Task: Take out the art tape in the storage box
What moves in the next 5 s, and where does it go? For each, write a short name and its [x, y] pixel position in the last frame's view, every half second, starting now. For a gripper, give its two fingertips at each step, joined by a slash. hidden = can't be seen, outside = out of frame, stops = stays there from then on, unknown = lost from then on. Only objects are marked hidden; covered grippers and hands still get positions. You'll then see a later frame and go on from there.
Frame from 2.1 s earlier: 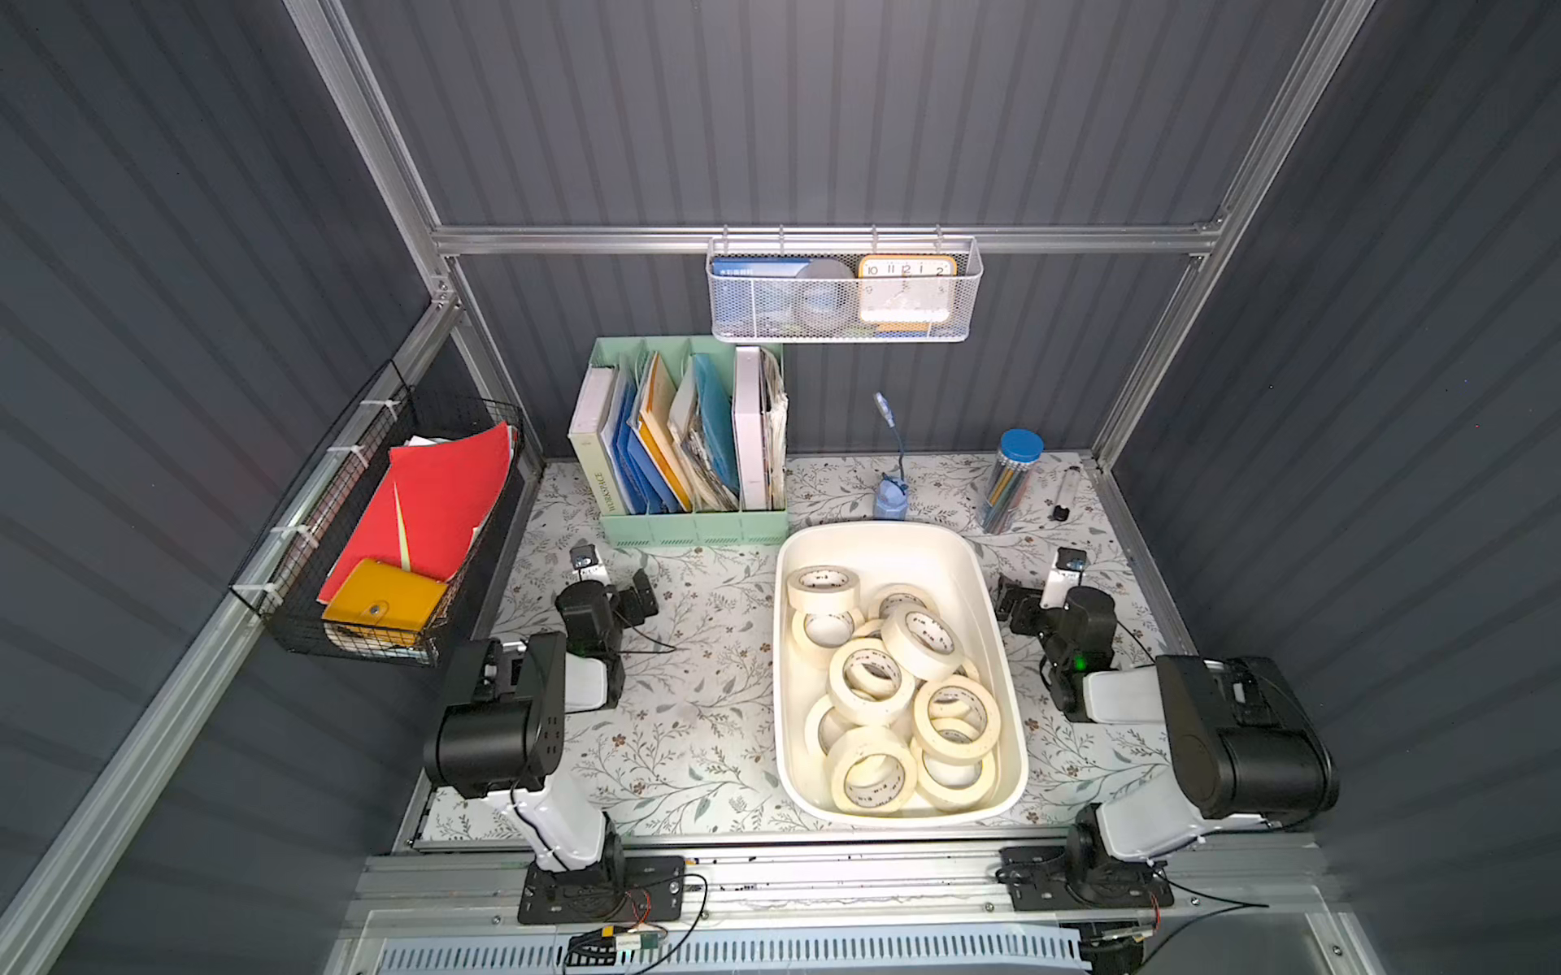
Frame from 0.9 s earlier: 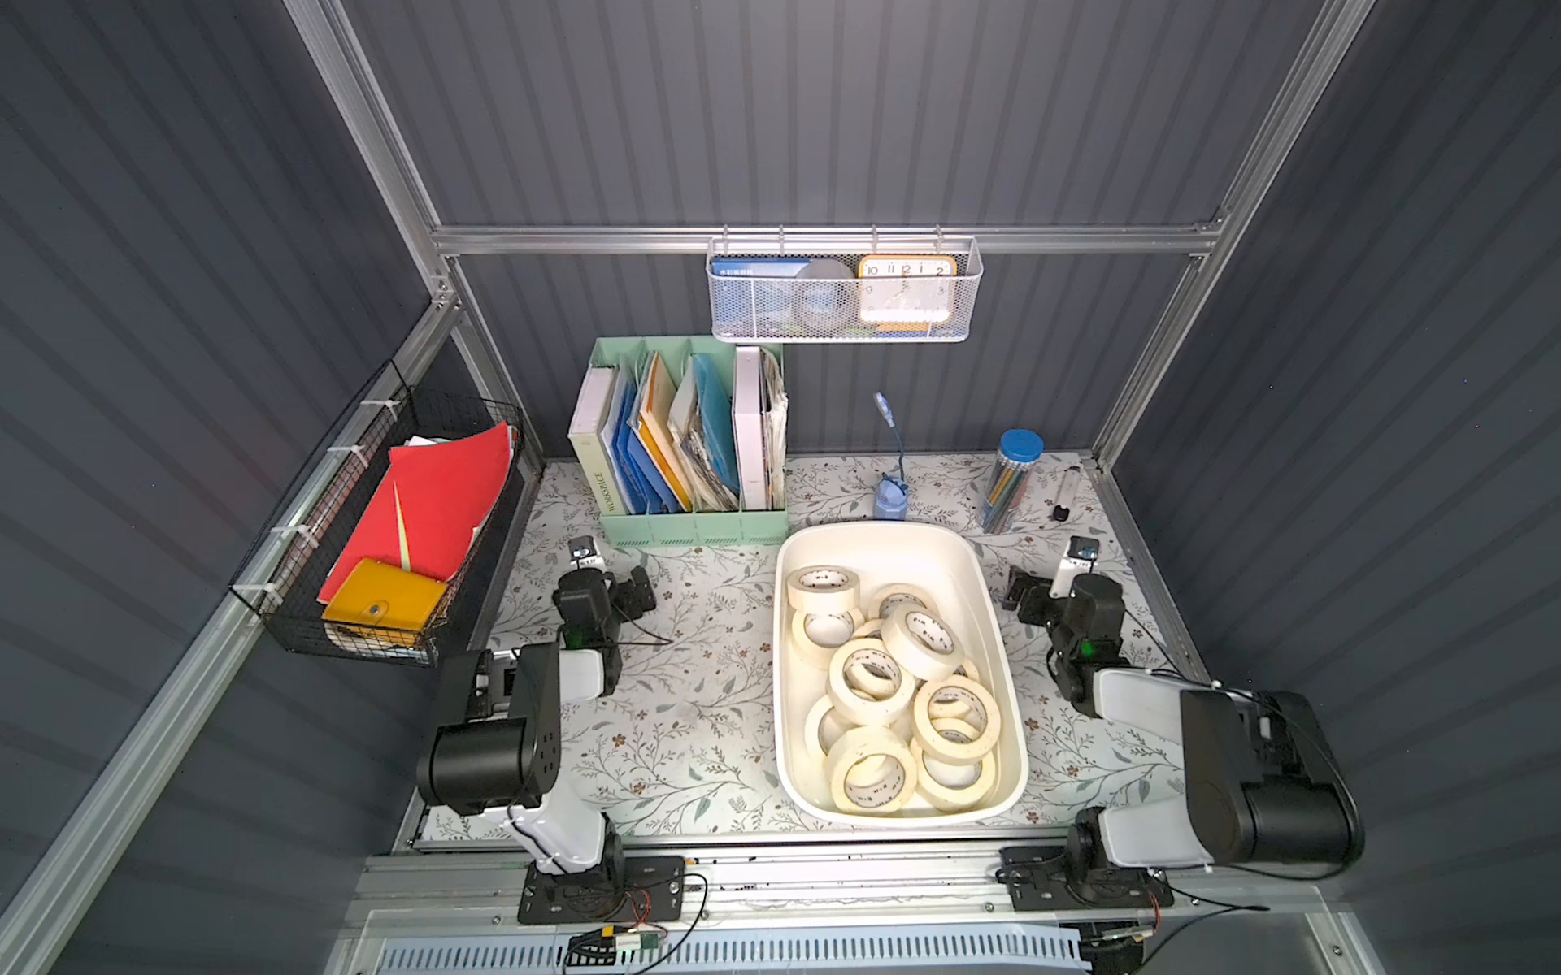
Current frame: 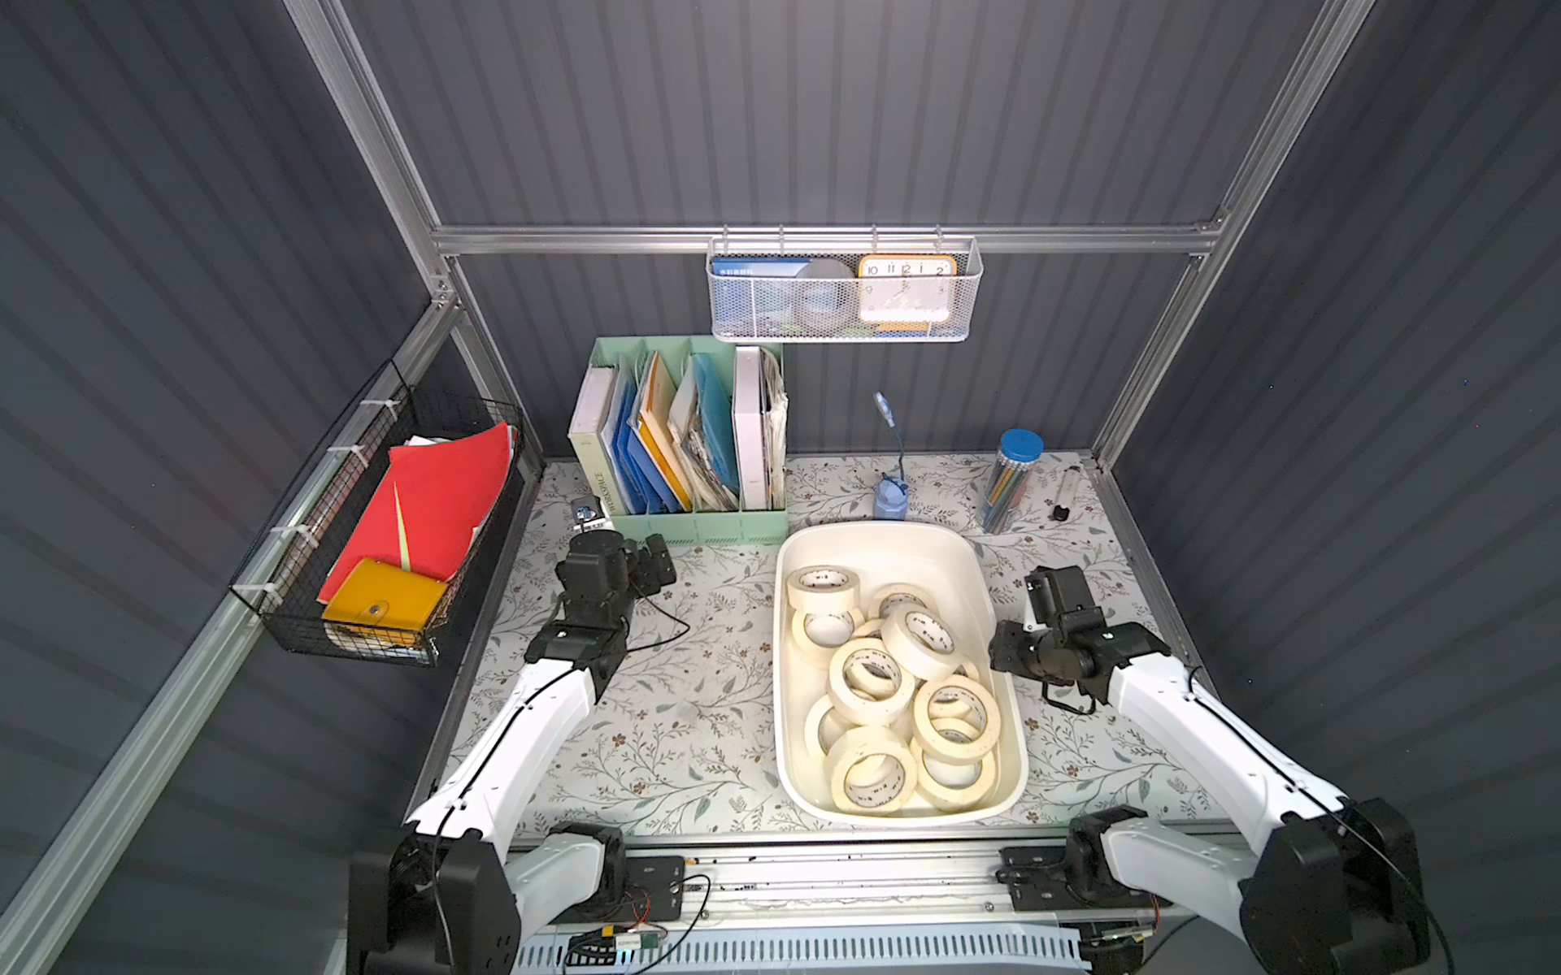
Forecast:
white storage box: [898, 673] [905, 670] [937, 653] stops
cream tape roll: [922, 641] [929, 639] [963, 624] [963, 624] [966, 624] [945, 614] [906, 599] [887, 592] [877, 590] [863, 585] [731, 535]
cream tape roll: [871, 680] [878, 678] [912, 656] stops
cream tape roll: [885, 656] [893, 653] [924, 639] stops
cream tape roll: [900, 614] [910, 612] [946, 602] stops
cream tape roll: [956, 717] [963, 714] [993, 702] stops
cream tape roll: [941, 680] [951, 678] [980, 663] stops
robot's left gripper: [594, 556]/[656, 539] [599, 563]/[660, 545] [601, 564]/[662, 546] [604, 557]/[665, 540] [620, 555]/[681, 539] [677, 511]/[739, 504] [802, 518]/[858, 525] [828, 563]/[875, 570] [855, 575]/[870, 578] [833, 575]/[847, 577] [682, 531]/[696, 529]
robot's right gripper: [991, 649]/[1024, 655] [1001, 654]/[1013, 657] [1026, 621]/[1061, 631] [987, 610]/[1024, 621] [978, 630]/[994, 636] [973, 602]/[986, 602] [920, 587]/[933, 584] [912, 578]/[926, 576] [906, 585]/[919, 583] [898, 567]/[939, 564] [927, 548]/[970, 549]

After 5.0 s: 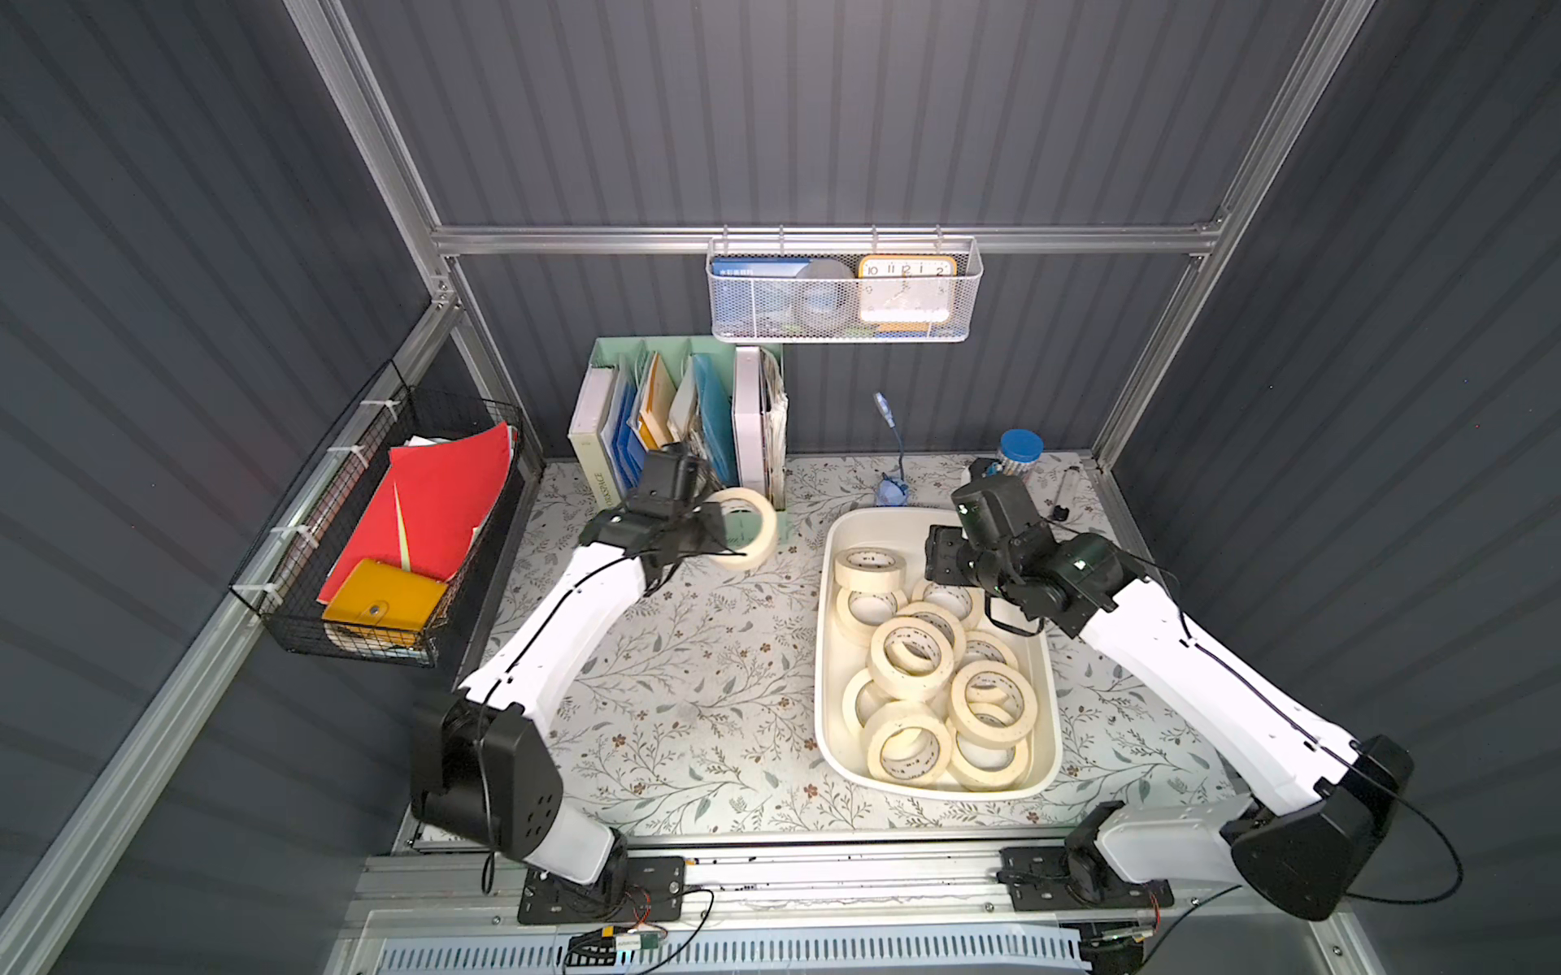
cream tape roll: [739, 529] [632, 599] [622, 580] [620, 578] [620, 578] [620, 578] [620, 578] [620, 578] [617, 577] [607, 575] [603, 575]
cream tape roll: [912, 656] [912, 656] [912, 656] [912, 656] [898, 636] [881, 613] [869, 600] [859, 590] [809, 577] [688, 585] [688, 580]
robot's left gripper: [700, 529]/[714, 526] [595, 614]/[607, 607] [579, 600]/[612, 580] [591, 575]/[641, 554] [697, 522]/[753, 516] [802, 528]/[853, 532] [820, 574]/[865, 579] [837, 580]/[851, 583] [768, 555]/[782, 555] [656, 594]/[669, 590] [658, 587]/[670, 583]
robot's right gripper: [927, 546]/[970, 547] [934, 570]/[976, 570] [929, 585]/[970, 586] [923, 645]/[957, 645] [940, 640]/[951, 639] [899, 596]/[911, 595] [894, 594]/[907, 594] [889, 591]/[905, 590] [941, 534]/[987, 539] [960, 572]/[1005, 577] [959, 576]/[1004, 581]

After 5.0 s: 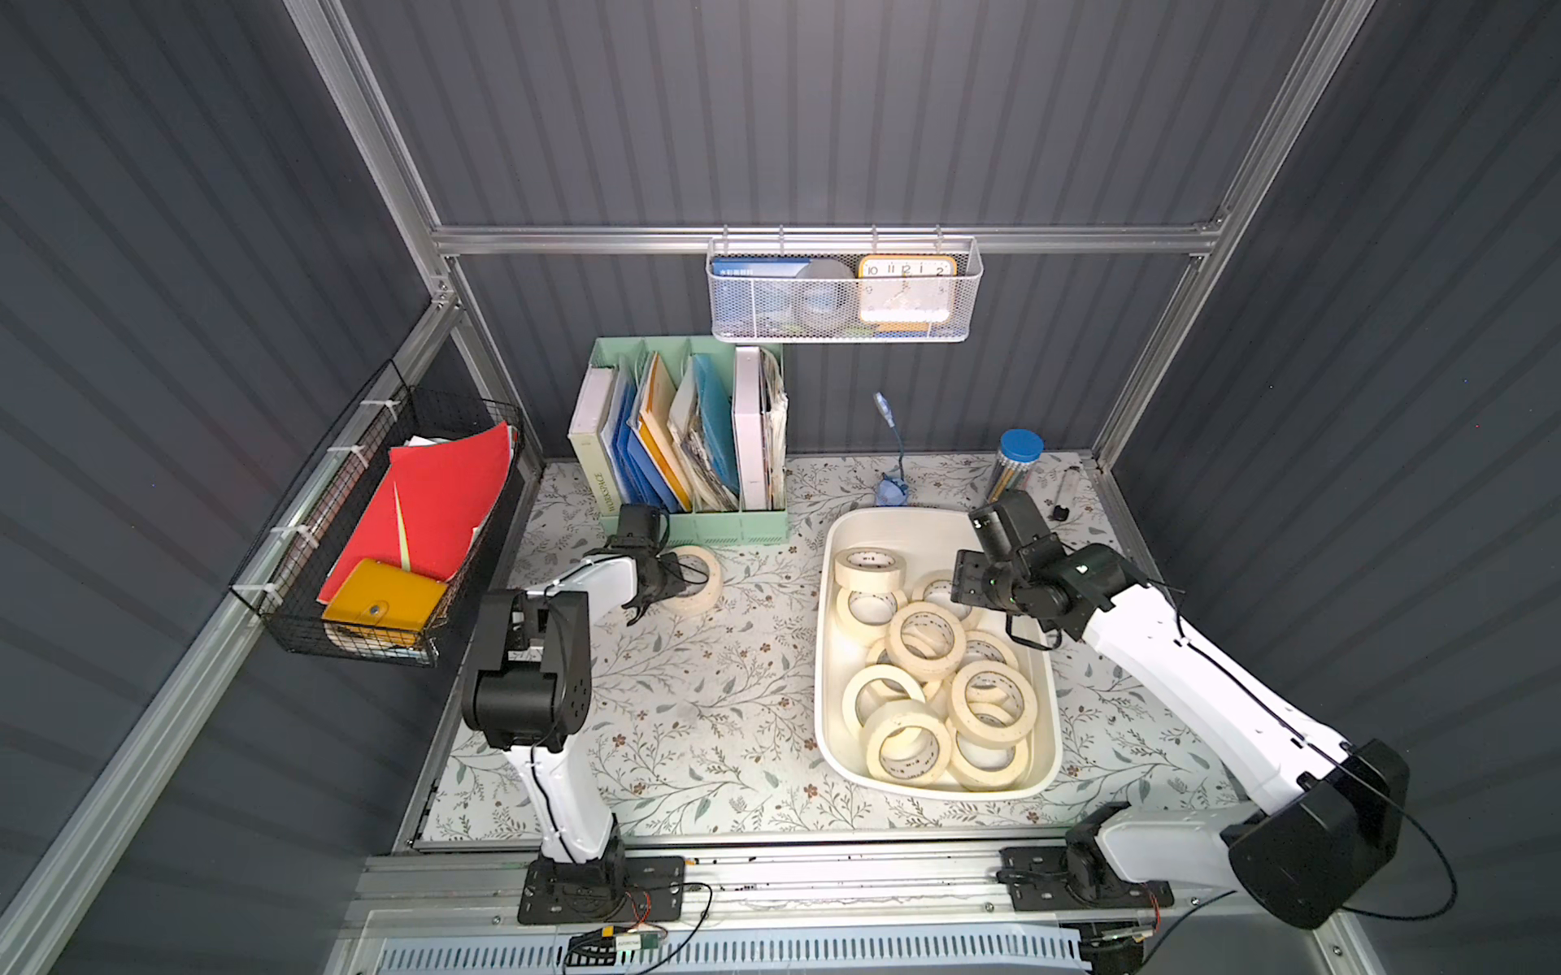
cream tape roll: [924, 639] [924, 639] [924, 639] [925, 635] [926, 613] [901, 602] [883, 596] [834, 551] [739, 559] [750, 562] [758, 558]
robot's left gripper: [657, 587]/[669, 583] [642, 585]/[679, 574] [701, 523]/[745, 520] [763, 552]/[811, 552] [835, 538]/[884, 542] [848, 579]/[891, 586] [864, 592]/[873, 594] [797, 544]/[808, 545] [703, 564]/[713, 562] [722, 562]/[731, 561] [729, 551]/[739, 549]
robot's right gripper: [959, 576]/[1004, 581] [962, 615]/[1008, 618] [950, 638]/[988, 641] [959, 637]/[962, 637] [957, 610]/[966, 610] [935, 598]/[944, 598] [924, 588]/[933, 588] [944, 558]/[985, 562] [947, 577]/[988, 580] [941, 590]/[981, 592] [941, 593]/[981, 595]

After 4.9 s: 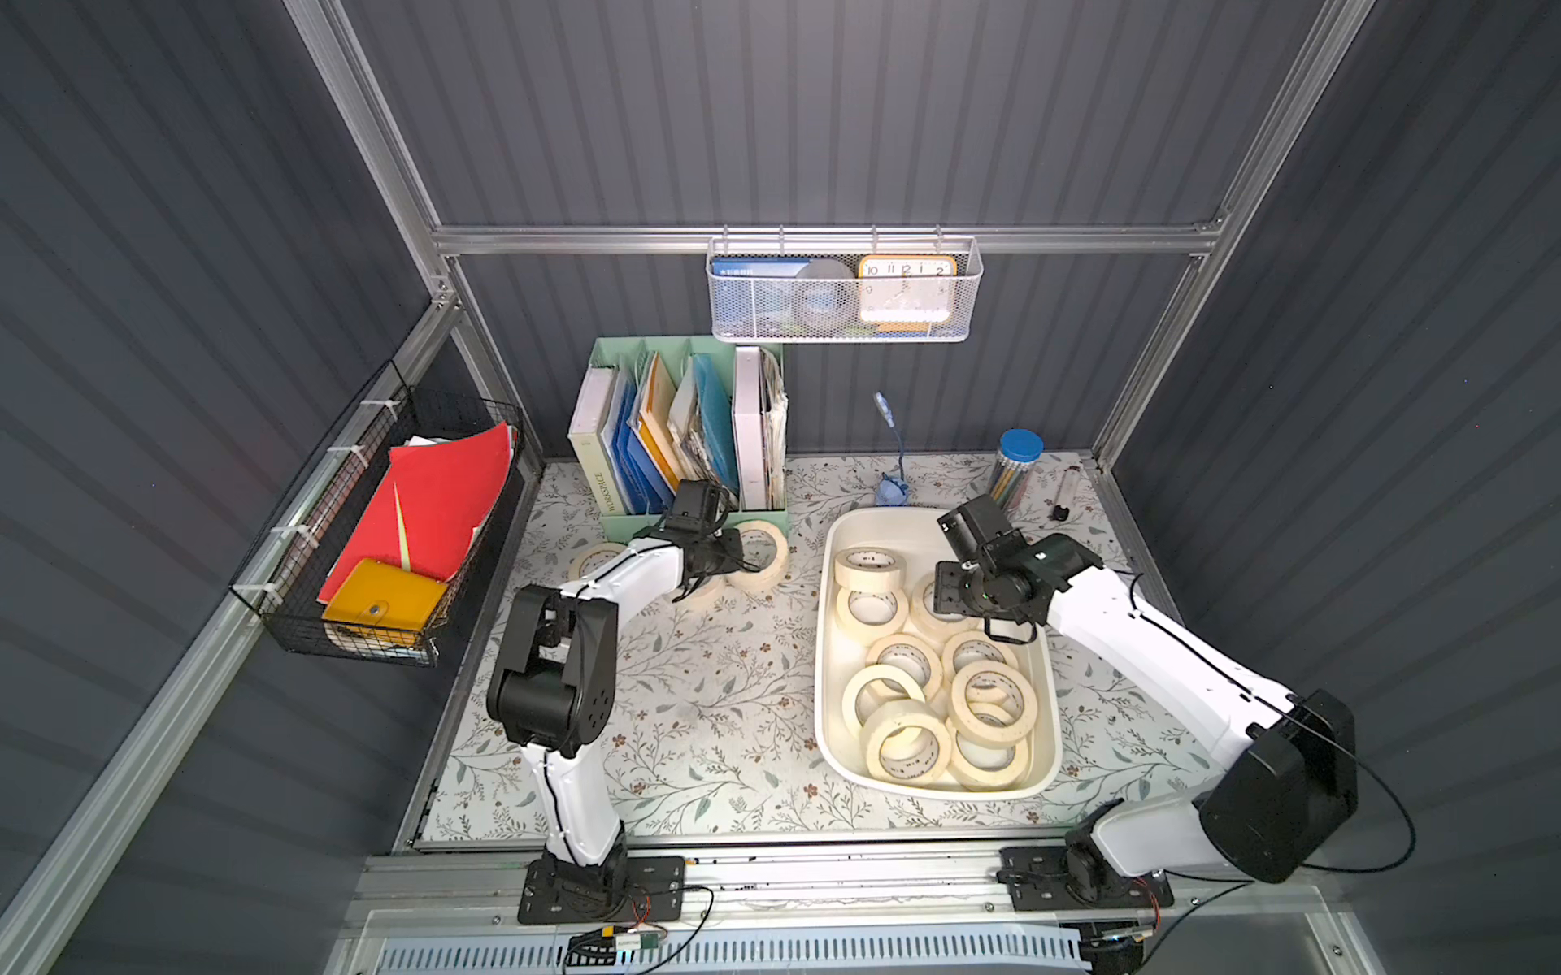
cream tape roll: [946, 602] [946, 602] [946, 602] [946, 602] [947, 601] [948, 596] [945, 590] [927, 585] [902, 579] [849, 572] [796, 566]
robot's left gripper: [726, 555]/[736, 554] [733, 566]/[743, 565] [723, 569]/[733, 568] [704, 569]/[734, 566] [707, 533]/[747, 532] [759, 530]/[798, 531] [786, 508]/[829, 510] [864, 538]/[908, 550] [876, 560]/[892, 565] [849, 555]/[860, 558] [747, 557]/[758, 557]
robot's right gripper: [941, 592]/[981, 594] [941, 595]/[981, 596] [943, 600]/[983, 602] [963, 604]/[1001, 610] [959, 610]/[993, 616] [971, 605]/[981, 608] [977, 594]/[988, 595] [948, 574]/[960, 575] [935, 575]/[946, 575] [970, 551]/[1014, 556] [977, 598]/[1017, 607]

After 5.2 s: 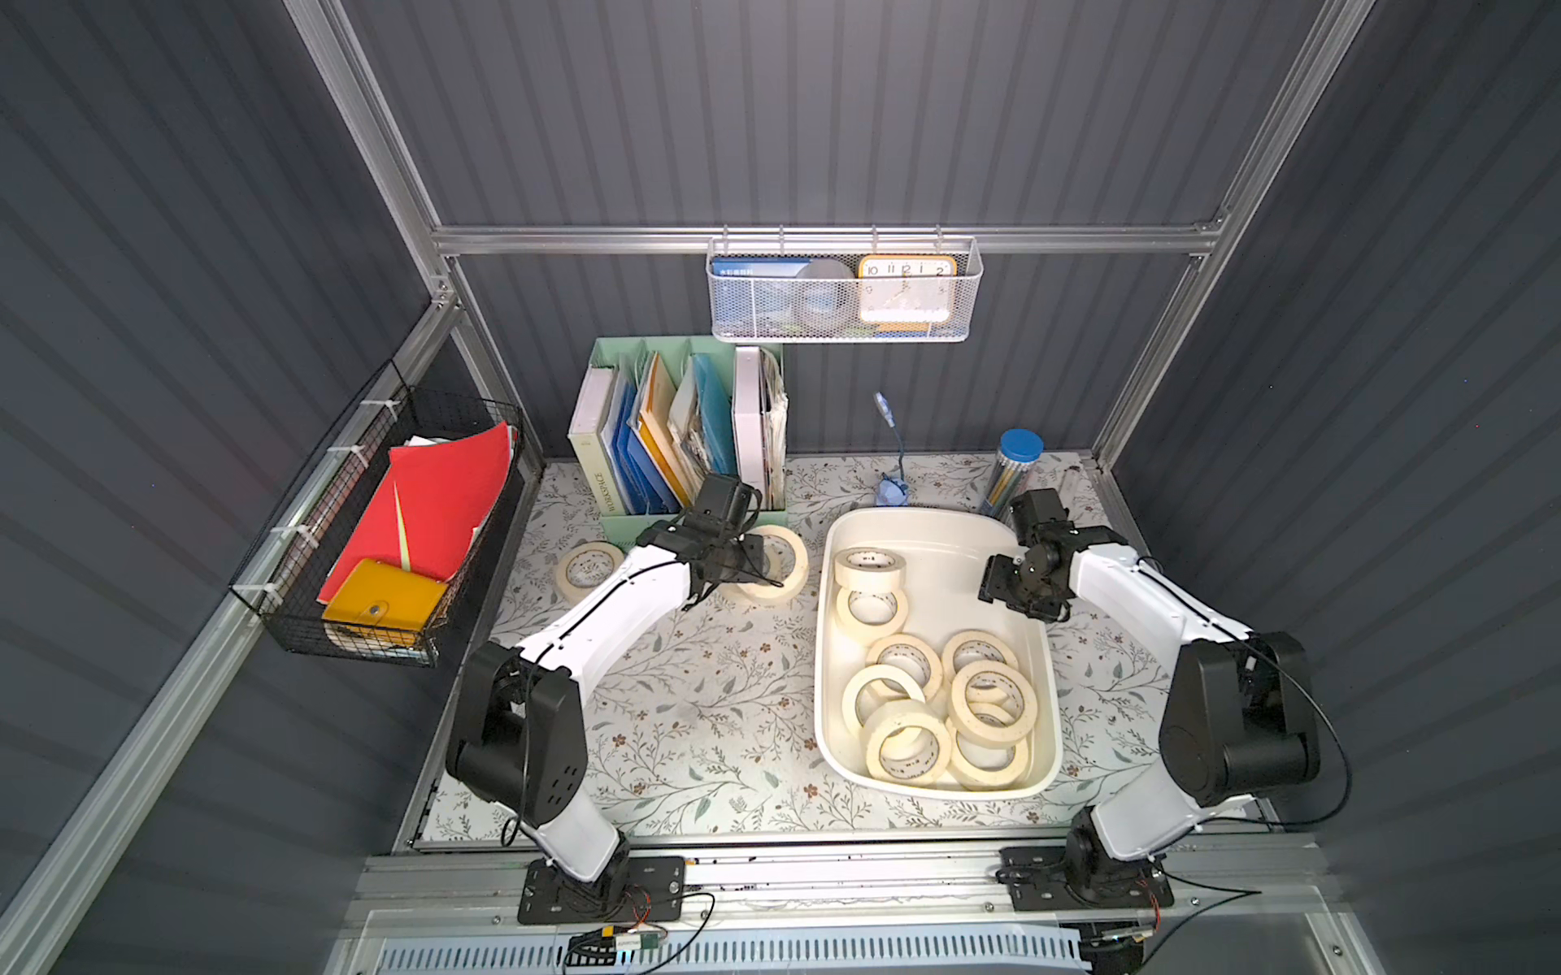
white storage box: [937, 653] [954, 651] [971, 648] stops
cream tape roll: [771, 563] [789, 552] [812, 539] [810, 560] [807, 570] [803, 578] stops
cream tape roll: [993, 702] [1006, 704] [1019, 707] [1019, 707] [1019, 707] [1019, 707] [1019, 706] [1014, 689] [967, 605] [922, 578] [897, 572]
cream tape roll: [980, 663] [999, 668] [1017, 673] stops
robot's left gripper: [737, 558]/[749, 558] [754, 562]/[764, 561] [786, 536]/[796, 535] [786, 556]/[796, 556] [773, 576]/[783, 577] [761, 563]/[794, 567] [776, 539]/[812, 545] [772, 549]/[808, 554] [801, 535]/[840, 544] [832, 544]/[871, 555] [854, 561]/[882, 568]
robot's right gripper: [987, 594]/[1026, 605] [1040, 596]/[1082, 610] [1041, 604]/[1083, 617] [1043, 603]/[1085, 616] [1034, 605]/[1076, 618] [995, 640]/[1038, 645] [1026, 696]/[1070, 706] [1034, 707]/[1052, 712] [1001, 611]/[1015, 613] [920, 577]/[933, 577] [913, 577]/[926, 577]

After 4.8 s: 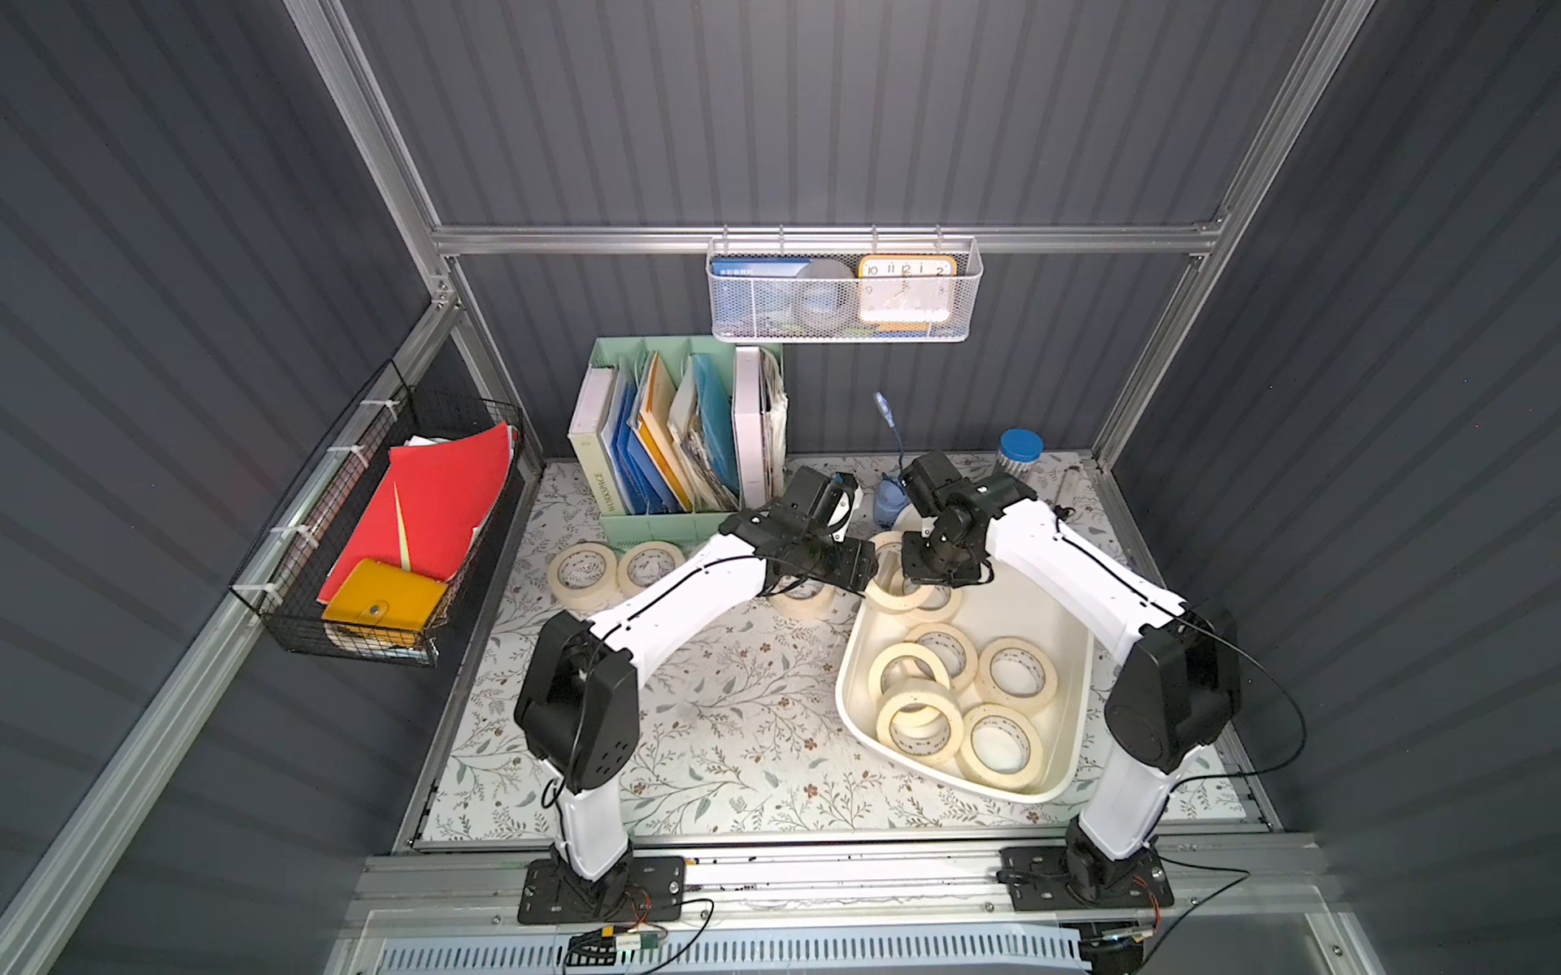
cream tape roll: [900, 570] [893, 573] [856, 580] [702, 618] [613, 637] [583, 639] stops
cream tape roll: [1017, 673] [1017, 673] [1017, 673] [1017, 673] [1017, 673] [1017, 673] [1017, 673] [1017, 673] [1017, 673] [1012, 665] [1024, 609]
robot's left gripper: [839, 559]/[877, 569] [864, 563]/[874, 565] [829, 572]/[840, 574] [663, 598]/[675, 594] [578, 682]/[587, 672] [556, 665]/[564, 655] [530, 674]/[566, 638] [575, 637]/[622, 608] [647, 573]/[705, 558] [655, 568]/[716, 555] [689, 541]/[751, 536]
robot's right gripper: [916, 576]/[930, 576] [913, 578]/[927, 579] [906, 556]/[940, 559] [951, 563]/[987, 568] [965, 582]/[999, 588] [978, 597]/[1012, 603] [978, 599]/[1012, 606] [974, 627]/[1008, 632] [1027, 662]/[1066, 676] [1032, 668]/[1053, 675] [1049, 622]/[1061, 626]

